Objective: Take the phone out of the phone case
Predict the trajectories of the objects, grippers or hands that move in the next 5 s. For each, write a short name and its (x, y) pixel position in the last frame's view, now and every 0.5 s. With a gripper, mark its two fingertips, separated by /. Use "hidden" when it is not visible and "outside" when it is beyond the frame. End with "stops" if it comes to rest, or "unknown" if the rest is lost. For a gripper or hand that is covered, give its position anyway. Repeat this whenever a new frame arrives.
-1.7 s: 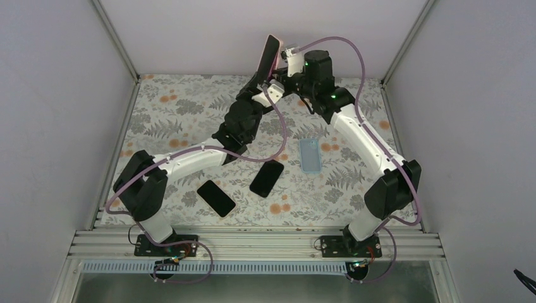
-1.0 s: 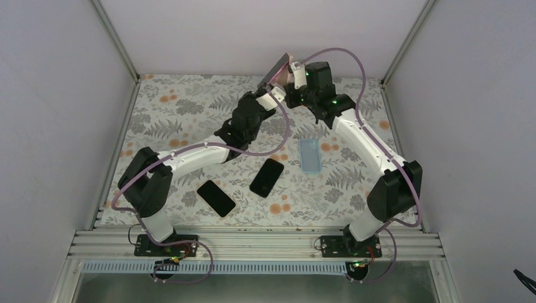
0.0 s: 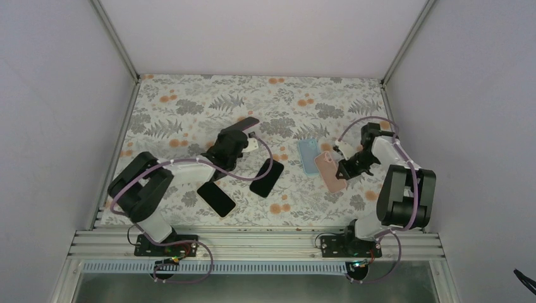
black phone with magenta edge: (240, 128) (256, 143) (259, 146) stops
pink phone case: (331, 172) (341, 171) hidden hidden hidden (343, 171) hidden hidden (343, 171) stops
black phone with blue edge: (266, 177) (266, 177) (268, 179) (269, 180) (272, 180) (279, 182) (281, 179) (273, 166) (265, 153) (259, 148) (252, 143)
black phone case: (266, 177) (266, 177) (268, 179) (269, 180) (272, 180) (279, 182) (281, 179) (273, 166) (265, 153) (259, 148) (252, 143)
robot's left gripper: (233, 131)/(233, 132) (250, 148)/(251, 155) (254, 129)/(257, 155) (171, 72)/(195, 96) (149, 87)/(176, 105) (156, 89)/(181, 106) (160, 91)/(184, 107) (192, 113)/(207, 128) (231, 130)/(238, 138) (242, 134)/(246, 136) (245, 138)/(246, 139)
robot's right gripper: (338, 177)/(339, 176) (351, 169)/(360, 165) (315, 158)/(330, 139) (258, 186)/(265, 162) (257, 182)/(265, 158) (275, 195)/(284, 171) (280, 192)/(291, 172) (282, 184)/(292, 168) (265, 157)/(275, 139) (252, 154)/(261, 135) (249, 156)/(260, 131)

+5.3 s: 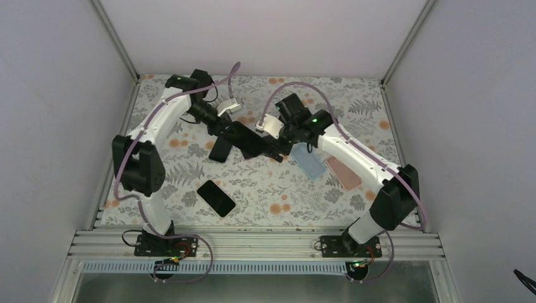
black phone with blue edge: (248, 140) (246, 147) (247, 149) (255, 158) (255, 158) (255, 156) (255, 155) (255, 154) (255, 152) (255, 149) (256, 148)
black phone case: (248, 140) (246, 147) (247, 149) (255, 158) (255, 158) (255, 156) (255, 155) (255, 154) (255, 152) (255, 149) (256, 148)
robot's left gripper: (238, 135)/(238, 136) (238, 146)/(238, 147) (240, 146)/(240, 148) (245, 150)/(245, 153) (247, 154)/(247, 156) (248, 150)/(248, 152) (248, 149)/(248, 152) (247, 149)/(247, 151) (248, 147)/(247, 149) stops
robot's right gripper: (264, 155)/(275, 131) (269, 159)/(277, 139) (270, 161)/(277, 143) (273, 150)/(280, 134) (279, 152)/(286, 135) (280, 175)/(284, 155) (281, 169)/(285, 151) (280, 164)/(284, 148) (279, 165)/(284, 148) (279, 158)/(285, 143) (277, 153)/(283, 138)

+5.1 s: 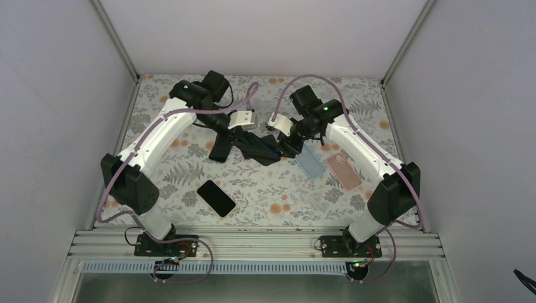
black phone with blue edge: (257, 147) (258, 142) (259, 131) (265, 112) (277, 81) (278, 77) (278, 74) (278, 72) (278, 69) (278, 69) (278, 76)
black phone case: (257, 147) (258, 142) (259, 131) (265, 112) (277, 81) (278, 77) (278, 74) (278, 72) (278, 69) (279, 69) (280, 77)
robot's left gripper: (251, 144)/(251, 146) (250, 135)/(249, 136) (255, 122)/(254, 131) (241, 98)/(248, 126) (264, 86)/(280, 111) (266, 80)/(285, 101) (266, 79)/(286, 100) (260, 77)/(282, 96) (258, 76)/(280, 94) (253, 69)/(275, 84) (264, 79)/(275, 86)
robot's right gripper: (273, 155)/(278, 139) (263, 141)/(266, 134) (266, 133)/(267, 132) (278, 112)/(279, 112) (285, 89)/(286, 89) (286, 84)/(287, 84) (285, 83)/(287, 83) (285, 81)/(286, 80) (284, 79)/(285, 79) (279, 84)/(280, 84) (279, 91)/(280, 90)

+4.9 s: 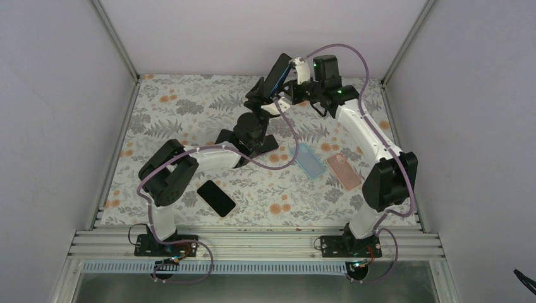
black phone with blue edge: (277, 75) (281, 81) (229, 102) (185, 133) (183, 149) stops
black phone case: (279, 76) (286, 84) (297, 116) (301, 136) (302, 140) stops
black phone with cream case: (216, 198) (216, 198) (216, 198) (216, 198) (216, 198) (216, 198) (216, 198) (218, 194) (223, 186) (223, 187) (222, 180)
robot's left gripper: (262, 78)/(275, 86) (278, 89)/(279, 90) (236, 104)/(237, 105) (175, 136)/(176, 137) (185, 156)/(189, 167) (164, 109)/(182, 132) (126, 102)/(154, 117) (124, 106)/(153, 119) (132, 107)/(159, 119) (141, 110)/(165, 124) (153, 118)/(174, 132)
robot's right gripper: (279, 91)/(280, 91) (284, 94)/(285, 94) (315, 128)/(316, 128) (310, 144)/(311, 144) (310, 147)/(327, 140) (250, 173)/(261, 148) (207, 205)/(211, 178) (216, 204)/(220, 178) (231, 193)/(237, 168) (234, 201)/(235, 177) (234, 198)/(236, 180)

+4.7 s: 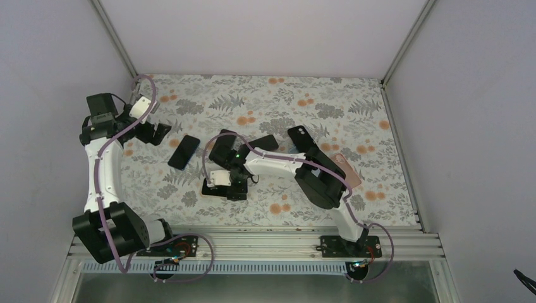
black phone with cream case: (223, 188) (221, 174) (219, 160) (216, 153) (226, 150) (229, 148) (230, 148) (232, 146) (234, 145) (234, 148) (234, 155)
robot's left gripper: (147, 114)/(170, 127) (166, 132)/(182, 141) (200, 149)/(207, 150) (212, 146)/(213, 146) (219, 148)/(220, 150) (223, 144)/(223, 146) (226, 145)/(226, 147) (226, 144)/(226, 146) (229, 145)/(229, 147) (228, 146)/(228, 148) (229, 154)/(229, 156)
robot's right gripper: (235, 200)/(235, 180) (238, 194)/(241, 176) (229, 169)/(234, 149) (225, 162)/(233, 137) (255, 151)/(264, 130) (252, 163)/(256, 144) (252, 161)/(255, 144) (253, 159)/(256, 144) (256, 156)/(259, 142) (258, 155)/(260, 141) (260, 147)/(263, 133)

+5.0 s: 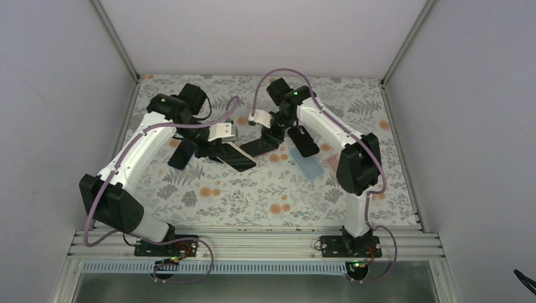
black phone with cream case: (234, 156) (237, 154) (236, 151) (238, 147) (243, 144) (248, 135) (252, 124) (260, 107) (274, 84) (277, 82) (278, 82)
robot's left gripper: (229, 153)/(228, 155) (230, 151)/(230, 153) (230, 150)/(230, 152) (231, 145)/(231, 147) (238, 144)/(238, 146) (238, 135)/(238, 137) (243, 124)/(242, 128) (232, 90)/(240, 119) (277, 89)/(290, 115) (275, 80)/(292, 104) (271, 80)/(288, 102)
robot's right gripper: (260, 149)/(263, 134) (261, 164)/(263, 149) (259, 162)/(261, 148) (260, 151)/(264, 137) (256, 152)/(261, 137) (251, 144)/(253, 129) (253, 138)/(254, 137) (280, 110)/(281, 110) (280, 96)/(282, 95) (283, 92)/(285, 92) (284, 93)/(285, 92)

